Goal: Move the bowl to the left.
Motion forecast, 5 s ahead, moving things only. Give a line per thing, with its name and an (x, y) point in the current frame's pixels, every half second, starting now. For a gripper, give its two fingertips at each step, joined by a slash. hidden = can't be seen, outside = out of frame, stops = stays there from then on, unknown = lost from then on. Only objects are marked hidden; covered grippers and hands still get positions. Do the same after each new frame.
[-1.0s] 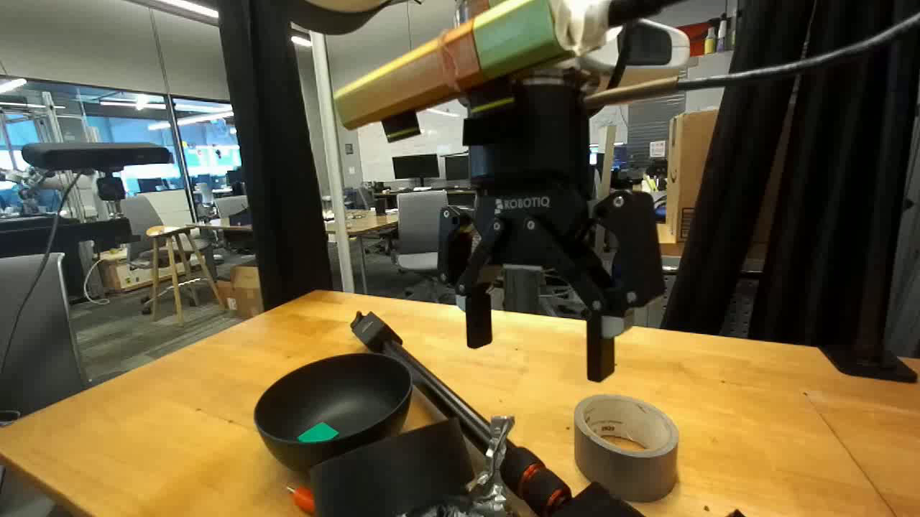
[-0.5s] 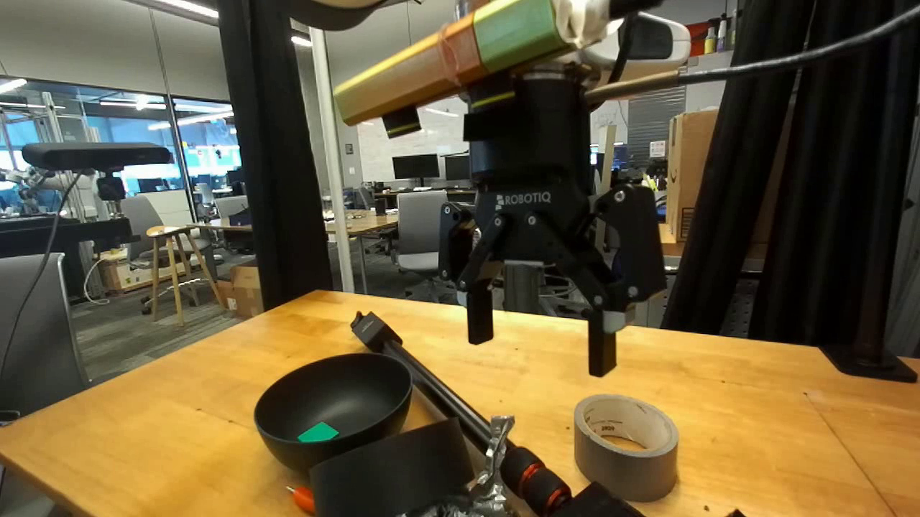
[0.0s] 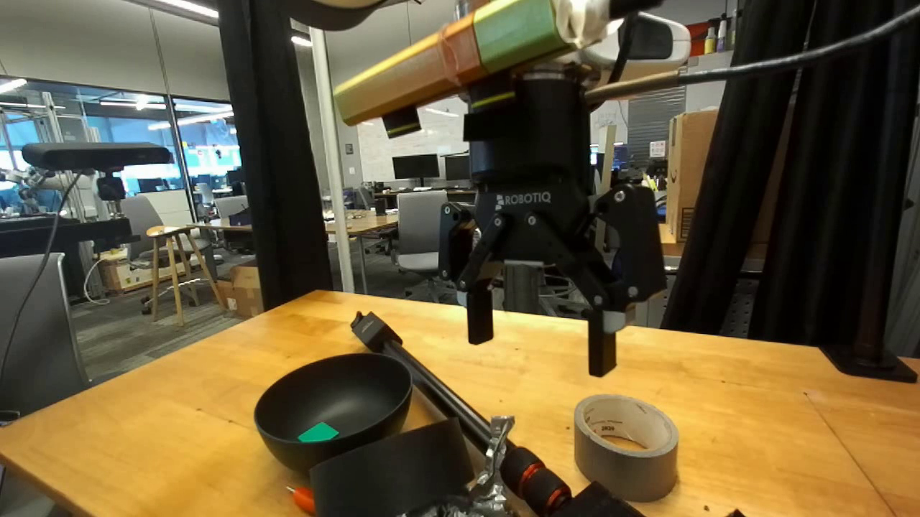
gripper: (604, 370)/(489, 344) (583, 360)/(470, 342) (521, 318)/(426, 319) (477, 282)/(396, 297) (484, 296)/(405, 310) (497, 316)/(419, 329) (461, 314)/(389, 328) (436, 353)/(367, 361) (427, 382)/(358, 386) (434, 403)/(364, 406) (419, 426)/(380, 428)

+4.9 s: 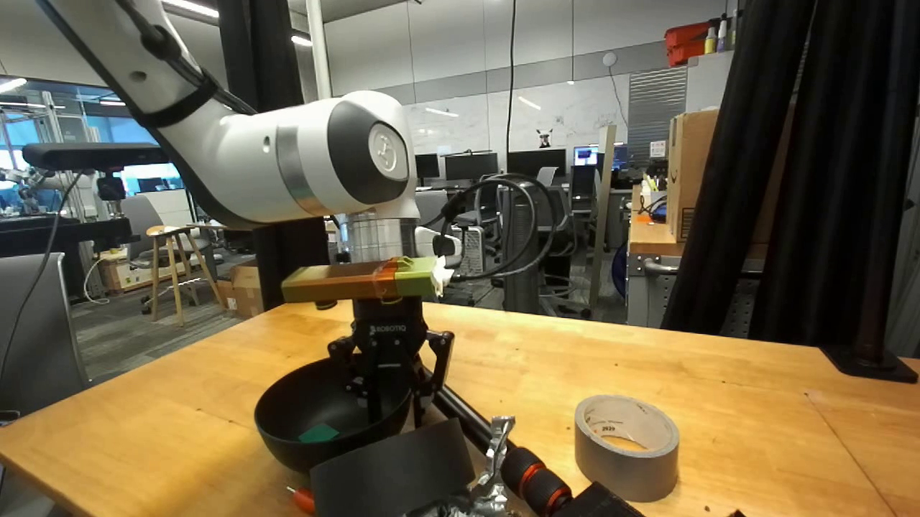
black bowl: (333, 411) (323, 416) (285, 413) (246, 409) (217, 403) (216, 389) (215, 375) (216, 367) (220, 365) (224, 368) (229, 368)
gripper: (421, 425)/(378, 426) (401, 425)/(391, 426) (389, 412)/(380, 413) (329, 385)/(320, 387) (295, 366)/(286, 368) (285, 354)/(276, 356) (285, 341)/(277, 343) (282, 334)/(275, 336) (287, 337)/(280, 339) (293, 349)/(286, 350) (305, 346)/(280, 351)

